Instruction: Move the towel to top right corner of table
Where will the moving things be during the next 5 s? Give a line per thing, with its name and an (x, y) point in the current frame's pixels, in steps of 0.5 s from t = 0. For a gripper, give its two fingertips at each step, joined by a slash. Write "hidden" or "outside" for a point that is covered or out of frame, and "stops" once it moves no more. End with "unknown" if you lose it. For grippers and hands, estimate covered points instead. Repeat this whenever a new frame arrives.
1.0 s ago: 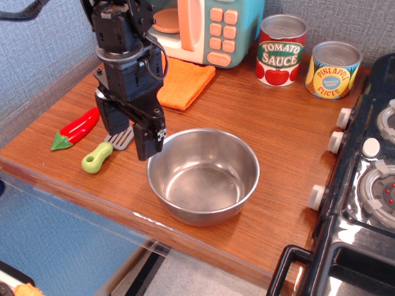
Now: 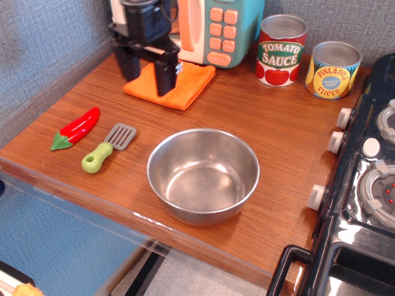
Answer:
orange towel: (170, 82) (170, 83) (169, 78) (171, 80) (182, 84) (238, 99) (294, 122) (295, 127) (289, 137) (288, 134) (286, 132)
black robot gripper: (132, 79)/(165, 93) (149, 88)/(182, 100) (152, 85)/(185, 96) (155, 88)/(187, 98) (165, 92)/(197, 104) (224, 105)/(257, 118) (281, 125)/(317, 142) (280, 130)/(318, 146) (273, 141)/(312, 156) (252, 127)/(292, 145) (232, 113)/(272, 134)

